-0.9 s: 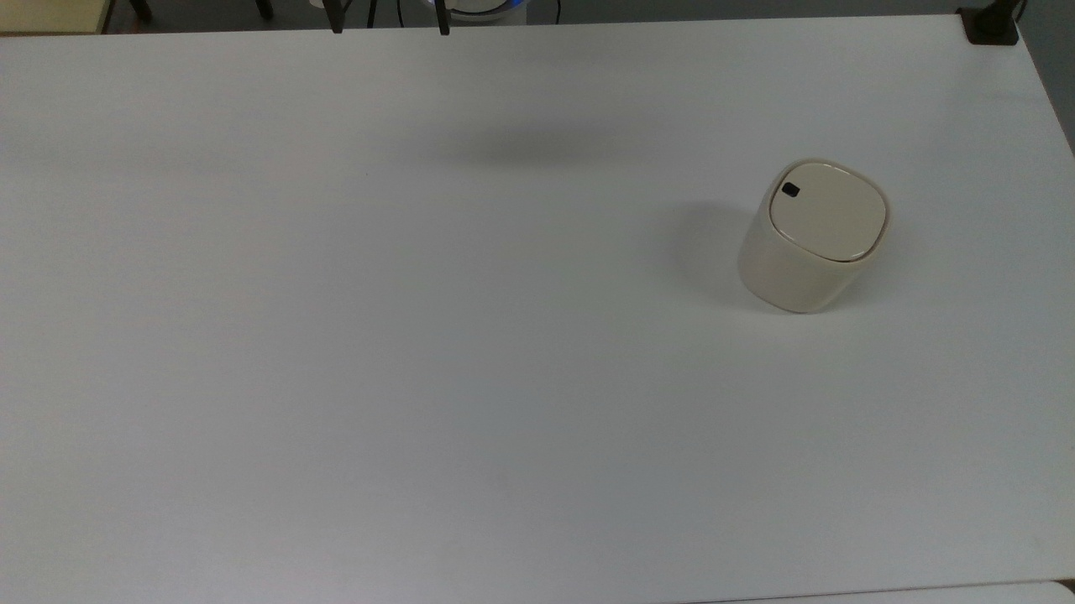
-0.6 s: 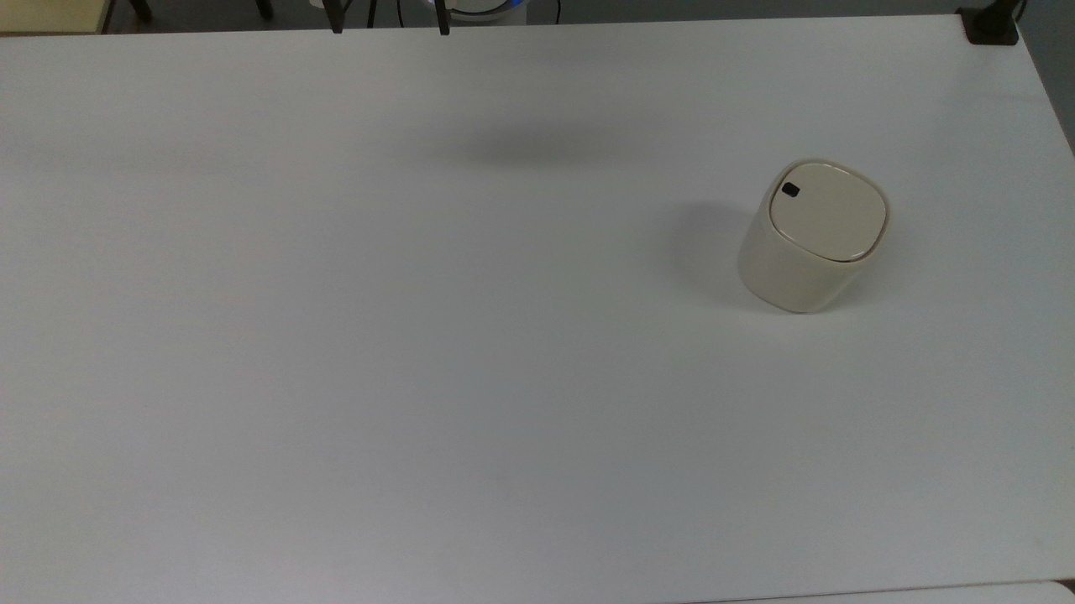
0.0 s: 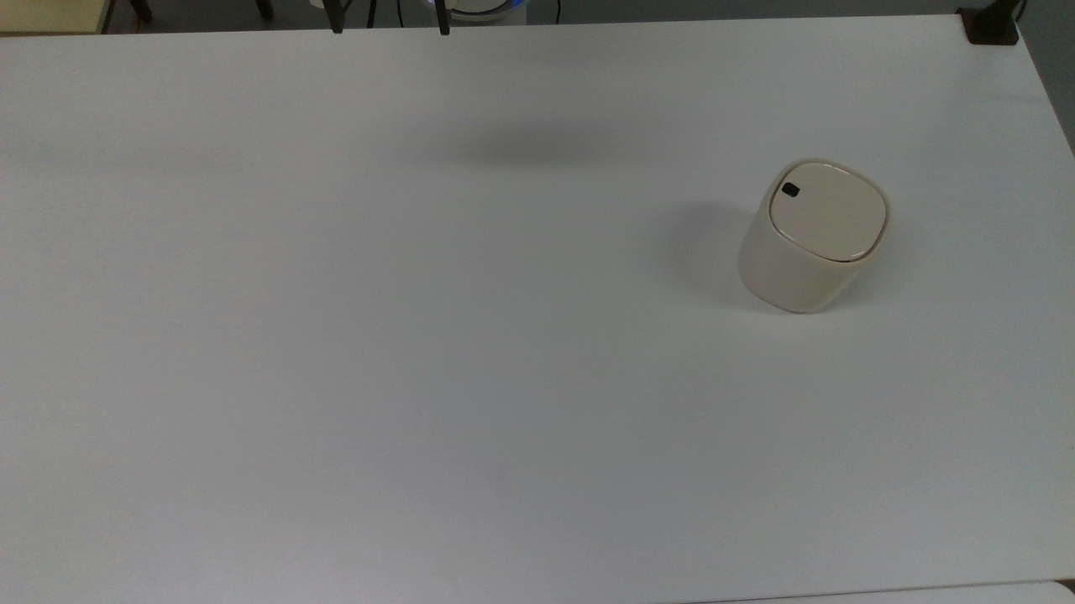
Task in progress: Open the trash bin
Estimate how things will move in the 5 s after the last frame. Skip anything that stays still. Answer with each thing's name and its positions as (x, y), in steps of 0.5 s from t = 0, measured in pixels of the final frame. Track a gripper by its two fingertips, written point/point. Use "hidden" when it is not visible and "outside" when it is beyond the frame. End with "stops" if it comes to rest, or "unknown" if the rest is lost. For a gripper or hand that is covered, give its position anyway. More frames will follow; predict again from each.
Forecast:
black robot gripper: (338, 32)/(445, 34) (338, 32)/(445, 34) (367, 37)/(473, 36) (484, 45)/(558, 44) (661, 95)/(682, 95) (753, 149)/(760, 150) (790, 176)/(797, 178) (795, 196)/(802, 198) (801, 200)/(807, 202) (803, 200)/(810, 201) (803, 189)/(810, 190)

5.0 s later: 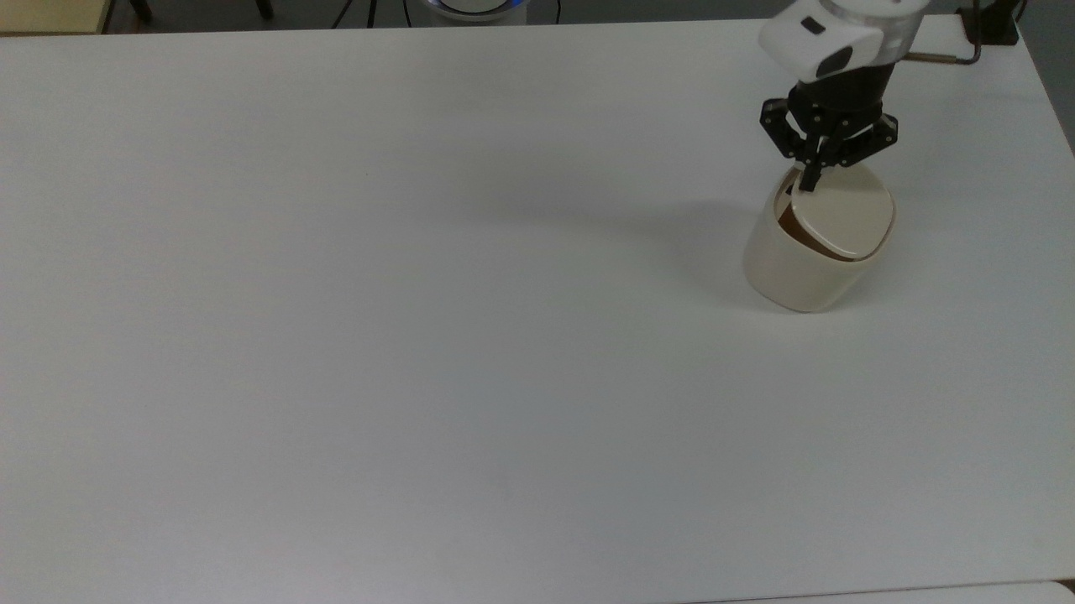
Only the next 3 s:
black robot gripper: (803, 188)/(810, 190) (755, 116)/(764, 119) (607, 43)/(615, 45) (474, 3)/(483, 3) (390, 6)/(418, 8) (312, 14)/(413, 20) (311, 23)/(420, 28)

